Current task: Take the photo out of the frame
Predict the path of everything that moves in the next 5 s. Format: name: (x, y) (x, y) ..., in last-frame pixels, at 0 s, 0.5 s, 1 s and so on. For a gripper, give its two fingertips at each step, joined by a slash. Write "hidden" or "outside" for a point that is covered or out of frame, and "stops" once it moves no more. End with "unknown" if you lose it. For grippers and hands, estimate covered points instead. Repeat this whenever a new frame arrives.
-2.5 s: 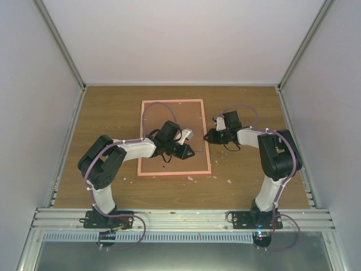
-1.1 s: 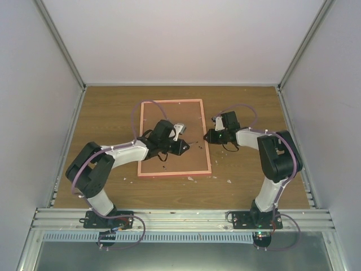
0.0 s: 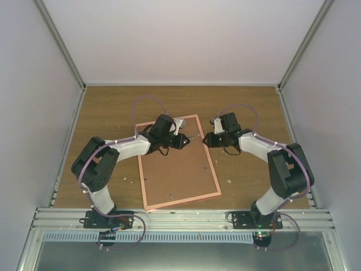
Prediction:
pink picture frame with brown backing: (174, 160) (174, 160) (174, 160) (174, 160) (174, 160) (186, 155) (192, 151) (191, 151) (184, 149) (171, 145) (164, 143)
small clear-handled screwdriver: (190, 139) (190, 140) (190, 139) (188, 137) (182, 137) (176, 133) (172, 130) (171, 130) (167, 129) (161, 127) (159, 128)
robot's left gripper: (187, 141)/(189, 141) (188, 142)/(190, 143) (189, 141)/(191, 141) (188, 138)/(190, 139) (183, 137)/(185, 137) (175, 131)/(177, 132) (170, 132)/(172, 132) (168, 132)/(170, 132) (167, 131)/(169, 131) (160, 130)/(162, 130) (156, 130)/(158, 130)
robot's right gripper: (203, 141)/(208, 141) (202, 143)/(206, 142) (202, 142)/(205, 142) (202, 142)/(205, 142) (202, 142)/(205, 142) (214, 141)/(216, 141) (223, 146)/(230, 150) (216, 157)/(228, 163) (198, 167)/(210, 169) (179, 155)/(190, 153) (193, 125)/(204, 121)

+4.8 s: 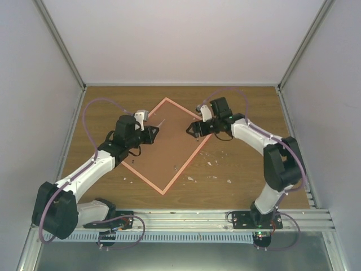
small clear-handled screwdriver: (158, 126) (160, 130) (163, 133) (166, 137) (177, 143) (183, 146) (188, 149) (192, 151) (192, 150) (190, 147) (185, 141)
robot's left gripper: (156, 129)/(158, 129) (158, 132)/(160, 132) (159, 134)/(161, 134) (164, 139)/(166, 139) (177, 144)/(179, 144) (186, 151)/(188, 151) (190, 153)/(192, 154) (192, 154)/(194, 154) (191, 151)/(193, 152) (190, 148)/(192, 149) (185, 144)/(187, 145)
robot's right gripper: (187, 132)/(198, 129) (197, 122)/(207, 119) (201, 122)/(205, 120) (206, 132)/(209, 131) (209, 150)/(213, 151) (206, 160)/(211, 160) (206, 159)/(210, 159) (206, 158)/(210, 159) (206, 158)/(209, 158) (206, 158)/(209, 158) (204, 156)/(210, 156)

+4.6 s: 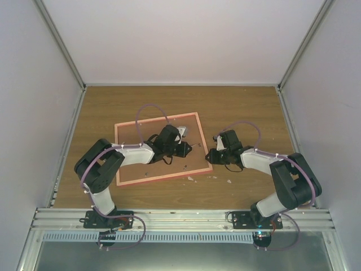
pink picture frame with brown backing: (161, 147) (161, 147) (161, 147) (161, 147) (172, 147) (186, 146) (179, 147) (165, 147) (157, 146) stops
small clear-handled screwdriver: (190, 147) (183, 140) (162, 138) (158, 140) (158, 139) (158, 139) (159, 139) (158, 138) (158, 138) (159, 139) (161, 142)
robot's left gripper: (189, 148)/(191, 149) (182, 141)/(184, 141) (161, 140)/(164, 139) (156, 141)/(158, 141) (156, 141)/(158, 141) (156, 142)/(158, 142) (156, 141)/(159, 141) (156, 141)/(158, 141) (155, 140)/(157, 140) (157, 141)/(159, 141) (159, 143)/(161, 144)
robot's right gripper: (206, 158)/(209, 158) (203, 151)/(210, 151) (197, 128)/(204, 127) (197, 125)/(201, 125) (213, 129)/(216, 129) (227, 141)/(232, 144) (212, 154)/(222, 158) (190, 162)/(201, 162) (191, 139)/(202, 134) (193, 136)/(200, 133) (193, 133)/(196, 132)

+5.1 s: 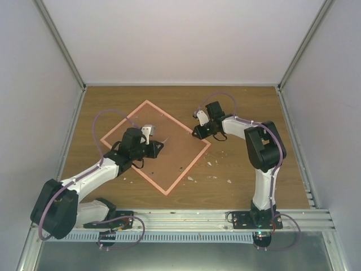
pink picture frame with brown backing: (156, 144) (164, 140) (165, 142) (165, 143) (165, 143) (166, 144) (167, 145) stops
small clear-handled screwdriver: (162, 143) (169, 145) (183, 150) (189, 153) (190, 153) (189, 152) (184, 148) (179, 145) (176, 140) (178, 133) (179, 127)
robot's left gripper: (160, 145)/(162, 145) (169, 146)/(170, 147) (182, 151)/(184, 151) (188, 155)/(190, 156) (189, 155)/(191, 156) (189, 154)/(191, 154) (183, 149)/(185, 150) (179, 145)/(181, 145) (174, 142)/(176, 142) (174, 134)/(176, 134) (178, 128)/(180, 128)
robot's right gripper: (194, 135)/(196, 133) (202, 144)/(205, 144) (202, 152)/(206, 152) (202, 153)/(205, 153) (202, 153)/(205, 153) (202, 153)/(205, 153) (202, 153)/(205, 153) (202, 153)/(205, 153) (204, 159)/(210, 159) (197, 133)/(203, 134) (197, 133)/(201, 133)

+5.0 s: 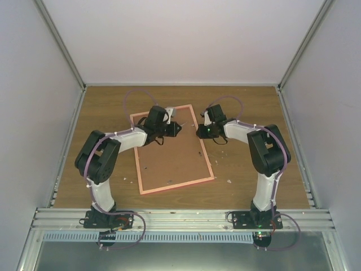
robot's left gripper: (178, 128)/(180, 128) (182, 127)/(184, 127) (183, 127)/(185, 127) (184, 129)/(186, 129) (183, 131)/(185, 131) (180, 132)/(182, 132) (182, 128)/(184, 128) (185, 128)/(187, 128) (186, 129)/(188, 129) (185, 133)/(187, 133) (179, 133)/(182, 133)

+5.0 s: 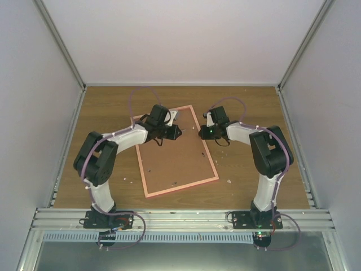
pink picture frame with brown backing: (171, 149) (183, 148) (187, 149) (187, 149) (187, 149) (187, 149) (187, 149) (187, 149) (188, 146) (189, 143) (190, 137)
small clear-handled screwdriver: (180, 132) (150, 129) (127, 138) (125, 140) (119, 139) (123, 144) hidden hidden hidden (124, 143) hidden
robot's left gripper: (179, 133)/(181, 133) (148, 130)/(151, 129) (125, 139)/(126, 138) (124, 141)/(125, 140) (118, 140)/(119, 138) (115, 143)/(116, 139) (111, 142)/(115, 136) (139, 151)/(149, 146) (152, 161)/(161, 160) (156, 152)/(164, 151) (155, 140)/(165, 139)
robot's right gripper: (200, 134)/(202, 134) (212, 135)/(215, 136) (216, 137)/(220, 138) (213, 134)/(221, 135) (213, 136)/(222, 137) (213, 137)/(222, 138) (214, 139)/(224, 140) (216, 143)/(226, 144) (213, 145)/(224, 146) (212, 138)/(222, 139) (212, 134)/(224, 135)

